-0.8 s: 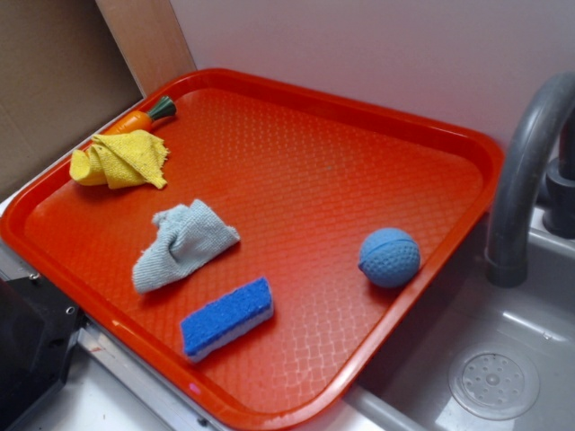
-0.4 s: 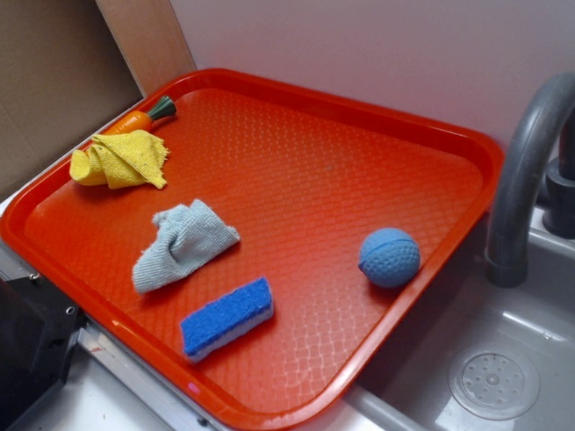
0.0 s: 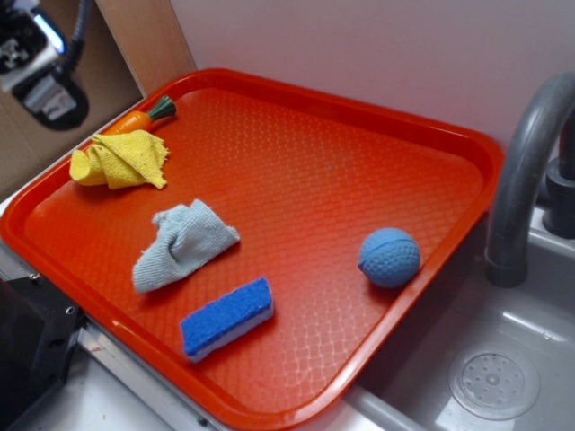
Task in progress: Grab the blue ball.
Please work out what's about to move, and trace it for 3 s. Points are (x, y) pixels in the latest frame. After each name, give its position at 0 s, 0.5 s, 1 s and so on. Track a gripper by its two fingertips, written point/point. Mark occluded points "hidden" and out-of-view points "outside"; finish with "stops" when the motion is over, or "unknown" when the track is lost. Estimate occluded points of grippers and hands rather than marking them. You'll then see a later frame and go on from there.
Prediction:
blue ball: (389, 258) (389, 258) (389, 258) (389, 258) (390, 258) (394, 257) (402, 253)
robot's right gripper: (58, 56)/(77, 95) (86, 49)/(96, 94) (201, 133)/(219, 191) (333, 206)/(350, 262) (348, 214)/(349, 273) (386, 244)/(394, 309) (394, 244)/(407, 290)

